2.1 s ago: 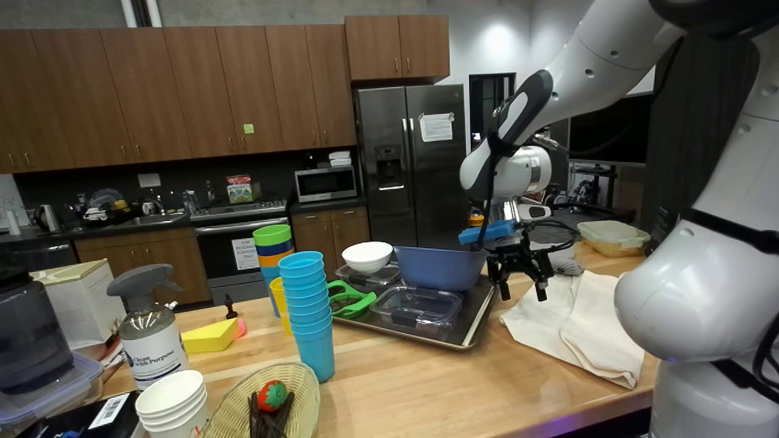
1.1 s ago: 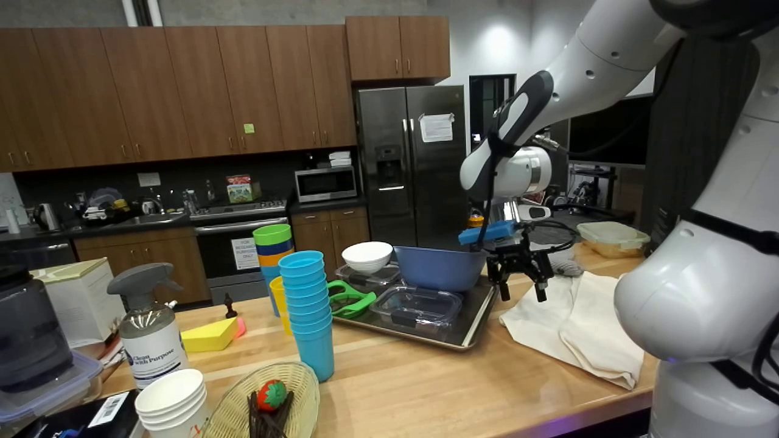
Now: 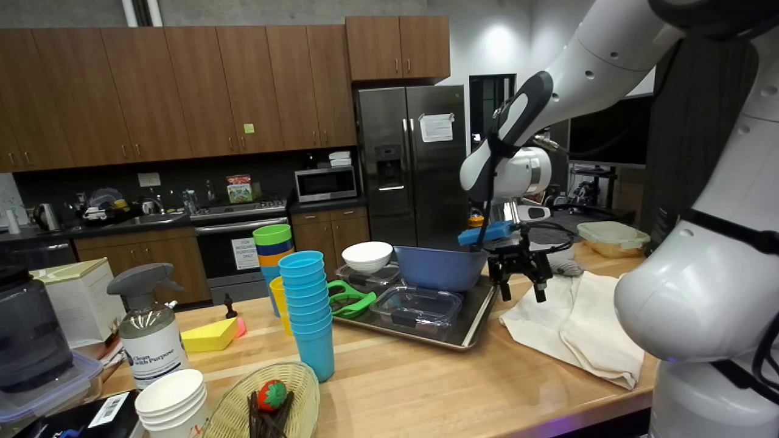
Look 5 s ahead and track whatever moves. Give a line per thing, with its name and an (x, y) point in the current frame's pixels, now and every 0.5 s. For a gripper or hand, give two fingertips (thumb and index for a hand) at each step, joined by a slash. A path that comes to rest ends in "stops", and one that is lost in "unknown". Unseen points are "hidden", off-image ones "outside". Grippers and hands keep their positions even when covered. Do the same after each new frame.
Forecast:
gripper: (541, 304)/(509, 302) (538, 304)/(513, 300) (527, 306)/(502, 304) (521, 298)/(493, 299) (521, 298)/(493, 299) (521, 298)/(493, 299) (521, 298)/(493, 299) (522, 299)/(495, 300) (530, 295)/(508, 306) (517, 288)/(506, 303) (518, 300)/(504, 298)

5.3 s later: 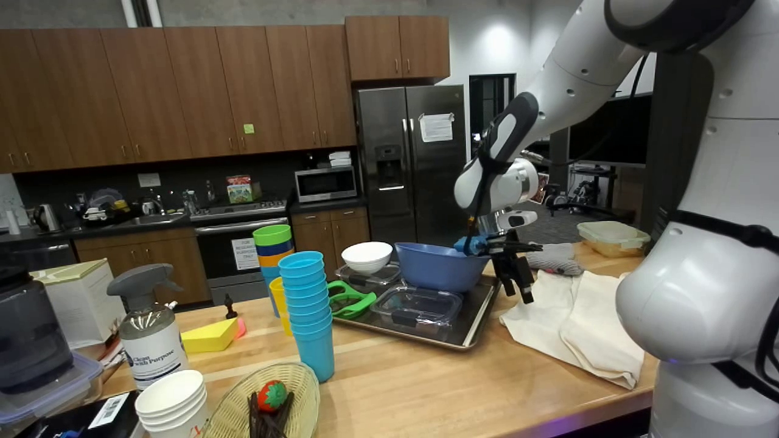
gripper: (529, 304)/(513, 297) (535, 296)/(513, 283) (532, 284)/(509, 267) (534, 286)/(513, 268) (547, 300)/(530, 281) (547, 307)/(535, 288) (547, 308)/(535, 289) (548, 313)/(537, 295) (548, 319)/(542, 303) (547, 319)/(543, 308) (548, 315)/(547, 313)

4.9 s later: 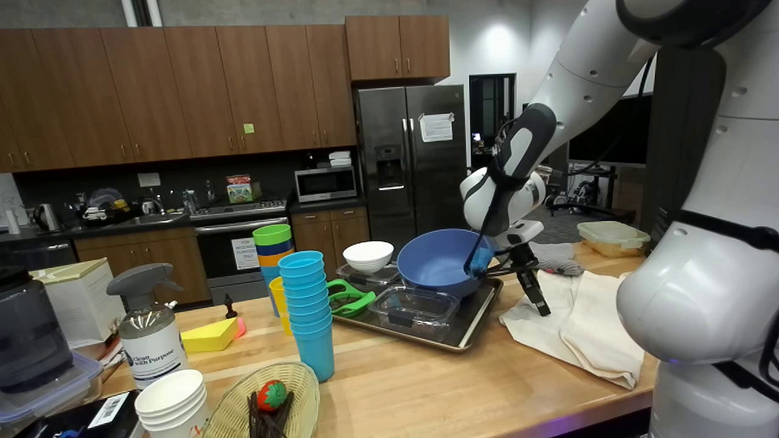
gripper: (547, 316)/(547, 313) (551, 316)/(550, 314) (552, 317)/(550, 313) (553, 320)/(549, 311) (544, 324)/(543, 313) (538, 323)/(541, 312) (538, 323)/(542, 311) (537, 322)/(543, 310) (537, 322)/(543, 310) (533, 323)/(539, 311) (528, 322)/(536, 311)

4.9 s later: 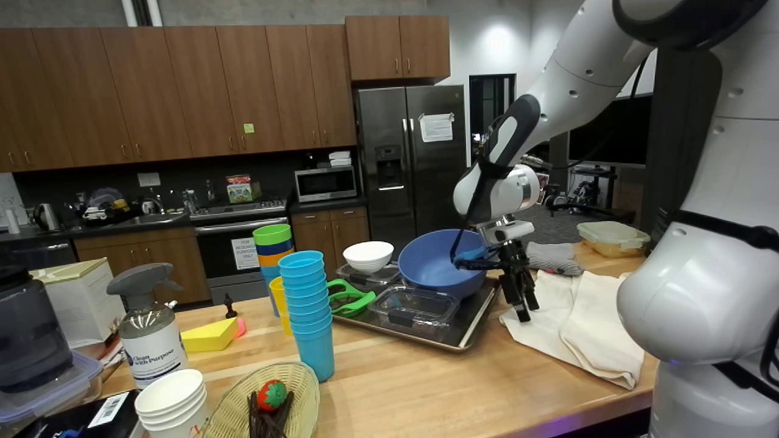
gripper: (527, 322)/(536, 311) (532, 325)/(538, 316) (547, 324)/(548, 322) (558, 323)/(558, 322) (562, 319)/(565, 317) stops

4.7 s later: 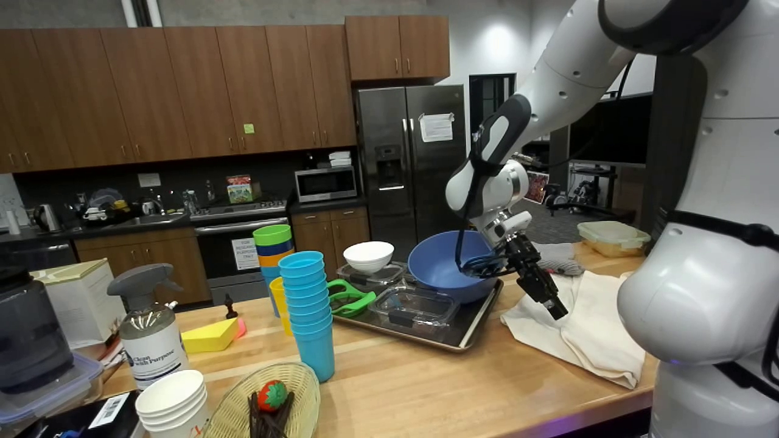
human hand: outside outside outside outside outside outside (582, 344)/(538, 324) (578, 348)/(544, 331) (561, 349)/(535, 330) (542, 343)/(526, 316) (556, 336)/(546, 318)

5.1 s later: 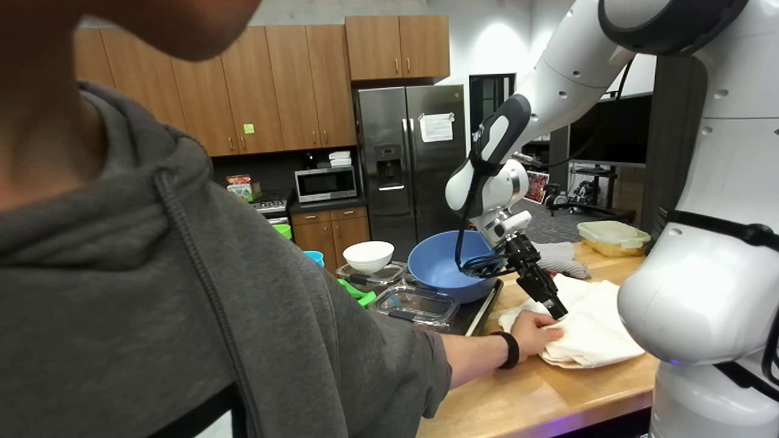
human hand: (561, 333)/(554, 320) (547, 318)/(537, 309) (533, 303)/(521, 298) outside outside outside outside outside outside outside outside

